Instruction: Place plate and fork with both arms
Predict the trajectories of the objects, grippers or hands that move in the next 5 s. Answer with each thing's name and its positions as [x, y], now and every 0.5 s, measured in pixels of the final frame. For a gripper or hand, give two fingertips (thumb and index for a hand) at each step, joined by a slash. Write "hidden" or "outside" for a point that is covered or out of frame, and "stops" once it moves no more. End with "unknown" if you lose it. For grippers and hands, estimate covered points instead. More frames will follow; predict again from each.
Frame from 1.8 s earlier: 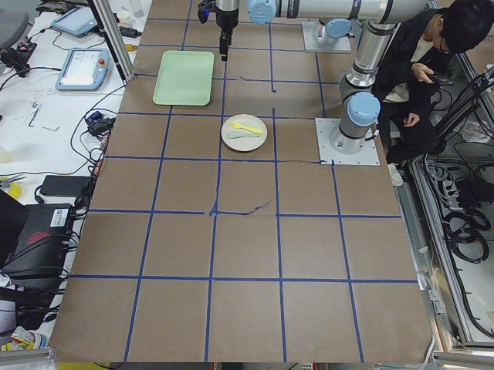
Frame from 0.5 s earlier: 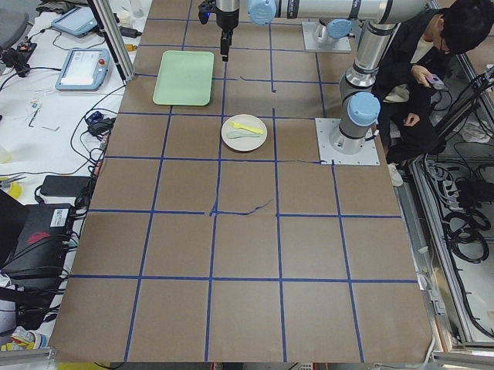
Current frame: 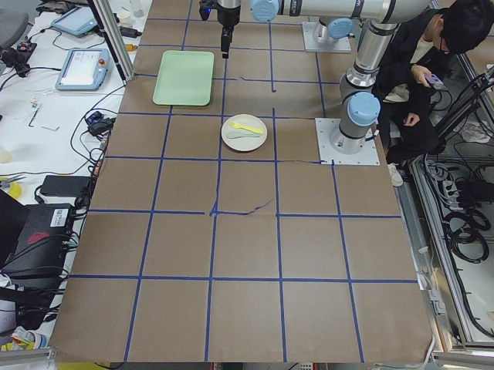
white round plate: [244, 133] [244, 133] [244, 133] [244, 133] [244, 133] [234, 122] [217, 104] [201, 86] [191, 77] [186, 75] [182, 73]
right gripper: [225, 59]/[225, 55] [227, 69]/[227, 66] [228, 80]/[228, 77] [232, 104]/[232, 100] [238, 140]/[238, 136] [231, 143]/[231, 139] [215, 124]/[215, 120] [200, 105]/[200, 101] [190, 95]/[190, 92] [186, 93]/[186, 90] [183, 90]/[184, 86]

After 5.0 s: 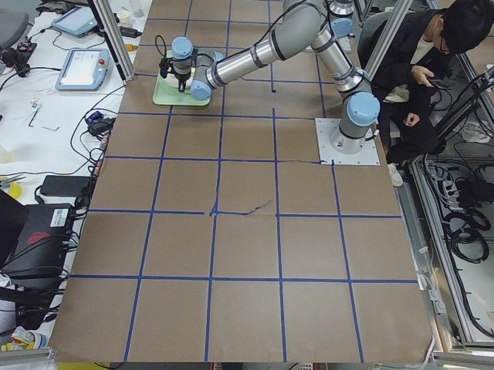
right gripper: [181, 92]/[182, 88] [198, 71]/[198, 68] [214, 52]/[214, 49] [221, 51]/[221, 48] [228, 50]/[228, 47] stops
left gripper: outside outside outside outside [198, 29]/[198, 26] [192, 44]/[192, 41] [184, 61]/[184, 57] [180, 71]/[180, 67] [182, 71]/[182, 68] stops
hand on the left: [405, 120]/[404, 126] [405, 120]/[404, 125] [405, 119]/[404, 125] [405, 119]/[404, 125] [405, 119]/[404, 125] [405, 120]/[404, 125] [405, 120]/[404, 125] [411, 114]/[410, 119] [425, 97]/[424, 103] [439, 80]/[438, 86] [456, 49]/[455, 53]

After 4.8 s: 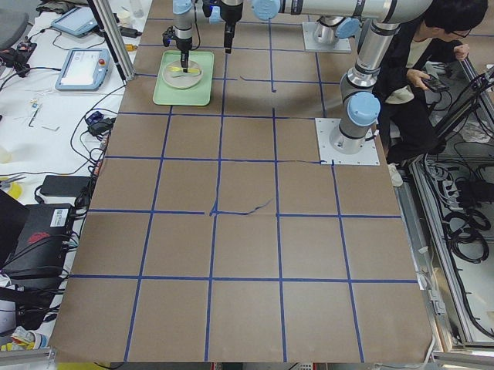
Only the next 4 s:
yellow plastic fork: [184, 70] [183, 67] [182, 64] [186, 61] [189, 58] stops
dark smartphone: [435, 84] [447, 89] [457, 93] [459, 94] [461, 95] [464, 92] [464, 92] [461, 94] [458, 97]
left gripper: [185, 72]/[185, 69] [184, 69]/[184, 67] [184, 66]/[184, 64] [187, 63]/[187, 60] [190, 59]/[190, 57] [193, 52]/[193, 49] [194, 47]/[194, 44] outside outside
hand on the right: [429, 76]/[428, 89] [442, 81]/[440, 93] [455, 85]/[450, 97] [457, 85]/[452, 98] [459, 85]/[454, 98] [462, 83]/[457, 97] [462, 82]/[458, 96] [459, 85]/[455, 99] [455, 87]/[452, 101]

